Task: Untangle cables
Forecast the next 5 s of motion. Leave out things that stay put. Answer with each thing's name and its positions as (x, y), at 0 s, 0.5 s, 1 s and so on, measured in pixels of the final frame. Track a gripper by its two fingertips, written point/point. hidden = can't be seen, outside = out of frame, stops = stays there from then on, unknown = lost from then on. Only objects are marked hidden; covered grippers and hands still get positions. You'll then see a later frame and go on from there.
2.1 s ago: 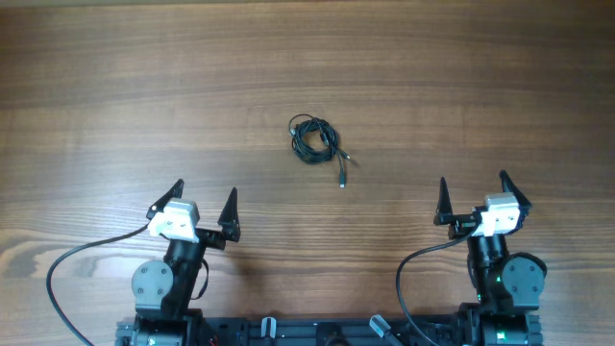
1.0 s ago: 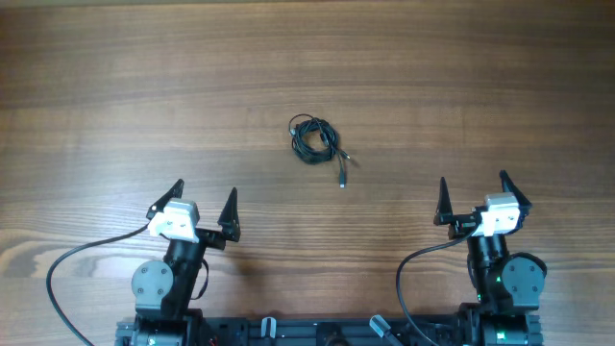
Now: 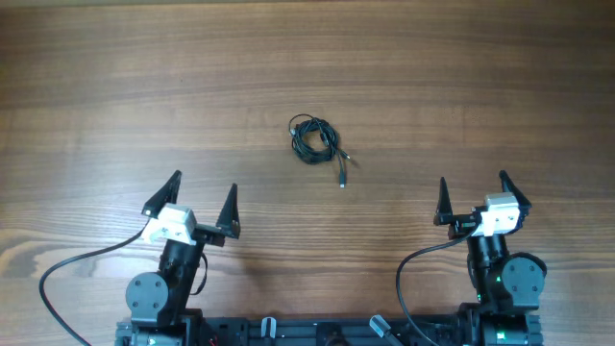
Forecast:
black cable bundle: (316, 143) (316, 143) (316, 143) (316, 143) (302, 142) (283, 147) (288, 162) (295, 162) (302, 159) (308, 158) (316, 161)
robot's left gripper: (180, 171)/(232, 184) (178, 147)/(231, 159) (251, 106)/(297, 104) (279, 142)/(311, 126) (295, 152)/(296, 151) (243, 137)/(285, 150) (256, 171)/(273, 160) (266, 167)/(266, 167) (265, 137)/(265, 137) (295, 159)/(295, 159) (291, 155)/(291, 155)
robot's right gripper: (443, 178)/(499, 172) (443, 178)/(499, 172) (443, 178)/(499, 172) (443, 178)/(499, 172) (443, 178)/(499, 172) (443, 178)/(499, 172) (436, 177)/(438, 187) (399, 190)/(416, 200) (327, 160)/(335, 151) (323, 151)/(323, 151) (338, 139)/(338, 139)

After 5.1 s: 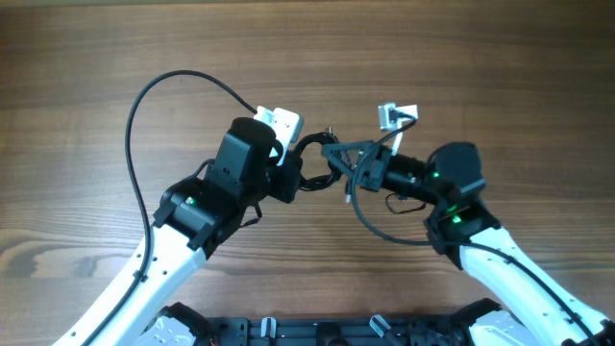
black cable bundle: (317, 161) (321, 159) (321, 178) (322, 177) (317, 170) (310, 165) (298, 166) (288, 183) (285, 192) (285, 192) (286, 170)
robot's left gripper: (295, 155)/(296, 155) (303, 150)/(304, 150) (307, 174)/(307, 174) (298, 167)/(298, 167) (311, 174)/(311, 174) (299, 164)/(299, 164) (277, 152)/(277, 152) (278, 177)/(278, 177) (278, 186)/(278, 186) (277, 188)/(277, 188) (268, 161)/(268, 161)
robot's right gripper: (324, 149)/(324, 149) (316, 163)/(316, 163) (327, 131)/(327, 131) (324, 145)/(324, 145) (317, 130)/(317, 130) (319, 127)/(320, 127) (323, 166)/(363, 157) (308, 197)/(323, 177) (314, 185)/(325, 167) (310, 181)/(310, 181) (312, 177)/(312, 177)

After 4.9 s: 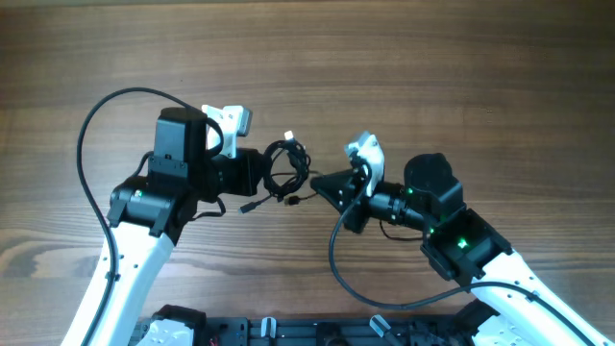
black cable bundle: (285, 170) (288, 170) (291, 166) (291, 151) (277, 146) (275, 149) (290, 155) (344, 163) (338, 159) (337, 153) (340, 153)
robot's left gripper: (268, 160)/(268, 160) (271, 168)/(271, 168) (283, 155)/(283, 155) (280, 136)/(280, 136) (265, 131)/(265, 131) (266, 131)/(266, 131) (285, 117)/(285, 117) (339, 161)/(339, 161) (330, 146)/(348, 151) (267, 134)/(310, 136) (297, 134)/(323, 150)
robot's right gripper: (313, 183)/(313, 182) (308, 155)/(308, 155) (300, 144)/(301, 144) (290, 164)/(320, 141) (292, 172)/(314, 165) (303, 215)/(303, 214) (358, 155)/(377, 157) (352, 156)/(358, 144) (353, 151)/(354, 150) (355, 145)/(356, 145) (358, 145)/(359, 145)

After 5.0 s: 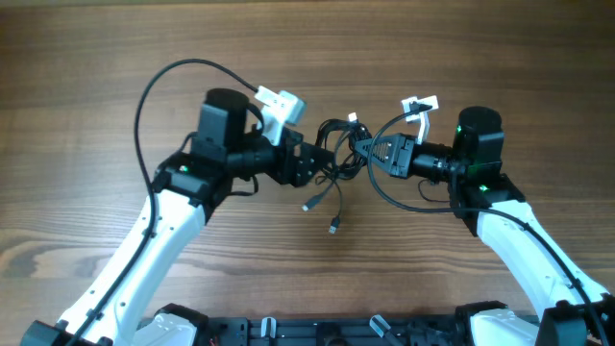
black cable bundle: (341, 153) (330, 158) (320, 153) (314, 138) (313, 115) (314, 116) (315, 124) (321, 137) (280, 120) (279, 112) (285, 116)
robot's left gripper: (302, 137)/(329, 154) (302, 131)/(322, 152) (313, 144)/(322, 152) (297, 120)/(298, 120) (301, 112)/(302, 112) (306, 116)/(306, 116) (301, 117)/(302, 117) (313, 136)/(314, 137) (273, 118)/(273, 118) (270, 109)/(270, 108) (272, 113)/(272, 112)
robot's right gripper: (358, 145)/(358, 145) (356, 145)/(356, 145) (337, 153)/(338, 153) (329, 157)/(349, 154) (297, 159)/(318, 162) (304, 149)/(304, 149) (316, 146)/(316, 146) (349, 99)/(349, 101) (341, 130)/(367, 132) (286, 163)/(324, 151) (286, 161)/(286, 161)

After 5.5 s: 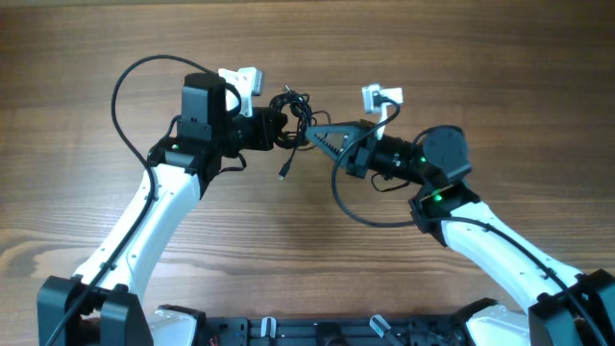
black cable bundle: (291, 121) (314, 136) (309, 132) (308, 126) (290, 111) (299, 126) (269, 116) (291, 124) (303, 136) (302, 127) (274, 95)
robot's left gripper: (284, 118)/(284, 118) (311, 132)/(311, 132) (302, 129)/(302, 129) (310, 124)/(310, 124) (281, 109)/(281, 109) (294, 116)/(294, 115) (259, 105)/(259, 105) (281, 113)/(281, 113) (287, 125)/(287, 125) (302, 120)/(302, 119) (263, 76)/(263, 76)
robot's right gripper: (308, 131)/(308, 131) (317, 115)/(317, 115) (340, 120)/(340, 120) (311, 128)/(330, 133) (309, 154)/(344, 139) (312, 152)/(312, 152) (349, 159)/(362, 158) (277, 177)/(308, 158) (307, 141)/(315, 139) (304, 154)/(305, 154) (316, 202)/(325, 204)

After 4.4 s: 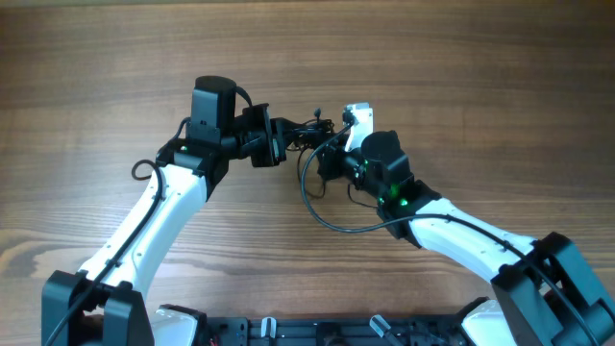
black cable bundle: (309, 136) (273, 92) (277, 104) (321, 118) (314, 121) (318, 129) (321, 136) (325, 141) (329, 145) (345, 155) (344, 155)
robot's left gripper: (304, 130)/(304, 130) (263, 77)/(263, 76) (268, 90)/(268, 89) (313, 108)/(313, 107) (312, 113)/(312, 112) (261, 92)/(261, 92) (322, 142)/(322, 142) (338, 155)/(338, 155) (295, 128)/(295, 128) (341, 153)/(342, 154) (341, 154)/(341, 154)
robot's right gripper: (312, 134)/(313, 134) (320, 207)/(326, 208) (284, 138)/(298, 132) (303, 119)/(321, 119) (312, 139)/(312, 139) (323, 178)/(346, 183) (342, 158)/(354, 140) (346, 138)/(348, 137) (418, 134)/(419, 134) (345, 154)/(349, 146) (343, 157)/(348, 156)

